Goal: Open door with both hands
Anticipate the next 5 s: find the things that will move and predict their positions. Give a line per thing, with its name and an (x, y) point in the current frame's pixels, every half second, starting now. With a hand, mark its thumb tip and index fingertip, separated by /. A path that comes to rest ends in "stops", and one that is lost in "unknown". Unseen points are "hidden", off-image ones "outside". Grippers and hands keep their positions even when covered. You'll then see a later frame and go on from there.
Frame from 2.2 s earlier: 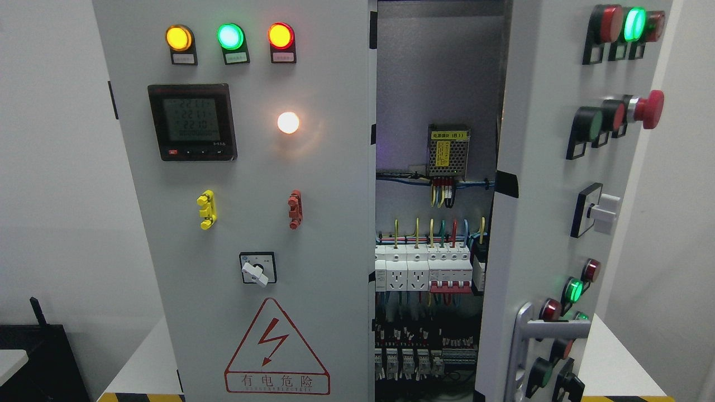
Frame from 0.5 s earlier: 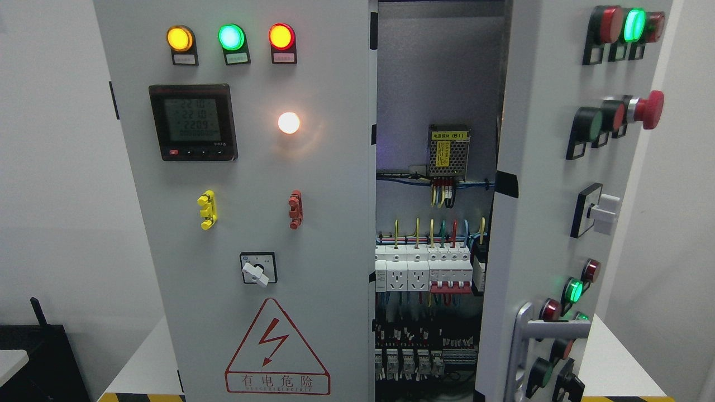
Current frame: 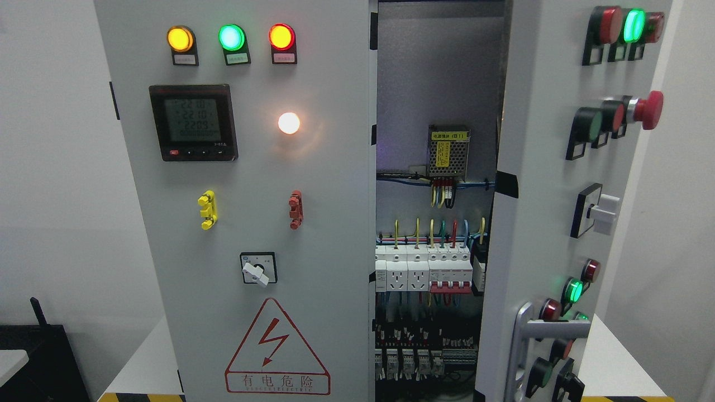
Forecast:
left robot hand: outside outside outside outside outside (0, 399)/(28, 394) (0, 379)/(48, 373) (3, 346)/(84, 346) (20, 322)/(126, 326) (41, 297)/(168, 307) (80, 270)/(206, 286)

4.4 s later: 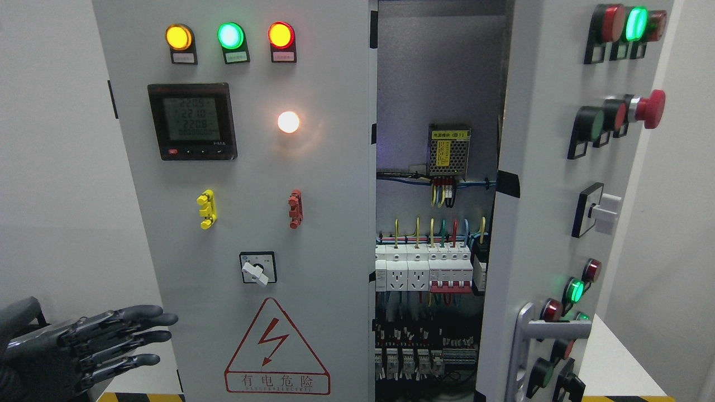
grey cabinet door with handle and buttons: (567, 194) (567, 194) (567, 194) (567, 194) (567, 194) (567, 194) (567, 194) (578, 195) (598, 197) (627, 200) (653, 207)
left robot hand: (34, 303)/(161, 310) (73, 275)/(199, 290) (112, 247)/(236, 270) (149, 204)/(275, 233) (232, 157)/(352, 200) (325, 142)/(431, 195) (412, 142)/(504, 201) (459, 156)/(534, 217) (500, 164)/(563, 224) (551, 162)/(614, 227) (619, 158)/(683, 230)

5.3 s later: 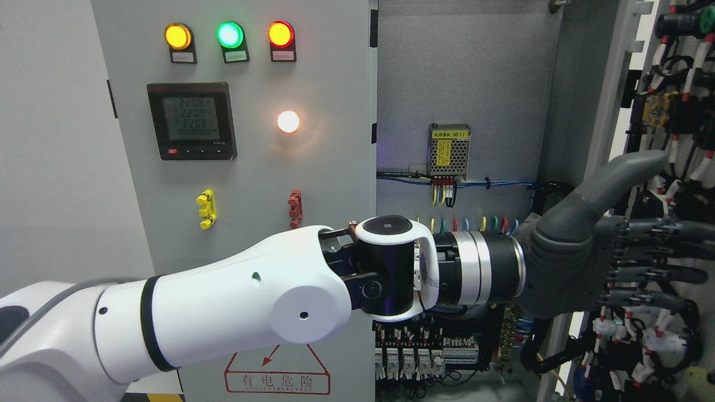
grey cabinet door with handle and buttons: (655, 212) (659, 215) (664, 218) (666, 221) stops
left robot hand: (666, 159)/(714, 232) (688, 181)/(714, 250) (710, 203)/(714, 268) (714, 211)/(714, 275) (714, 179)/(714, 247) (574, 192)/(615, 253) (416, 246)/(487, 297) (305, 340)/(371, 370) outside outside outside

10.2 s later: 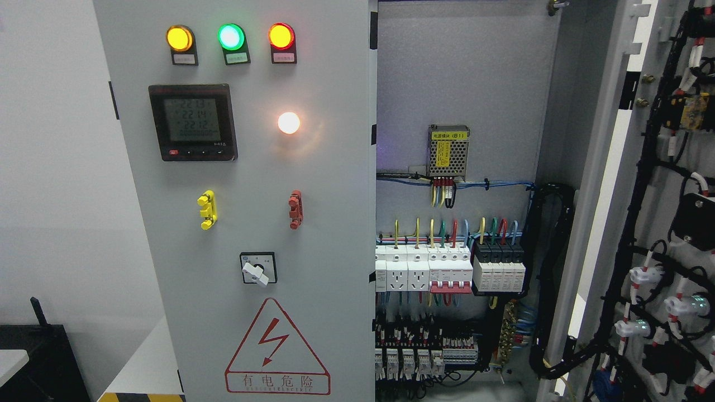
right robot hand: outside outside outside outside (443, 397)/(416, 378) (434, 371)/(409, 347) (427, 344)/(404, 327) (423, 329)/(399, 318) (418, 323)/(393, 314) (412, 318)/(386, 310) (404, 314)/(380, 307)

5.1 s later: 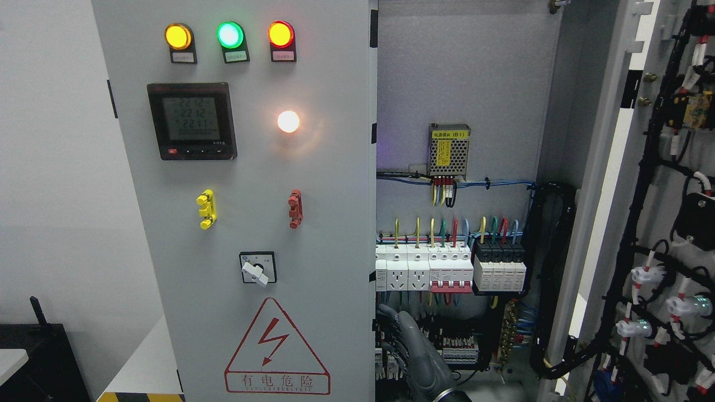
right robot hand: (402, 313)/(379, 306) (399, 314)/(372, 306) (399, 315)/(371, 306) (400, 316)/(373, 307) (401, 313)/(374, 306) (400, 310)/(372, 304) (400, 306)/(371, 302) (399, 305)/(370, 300) (398, 303)/(369, 299) stops

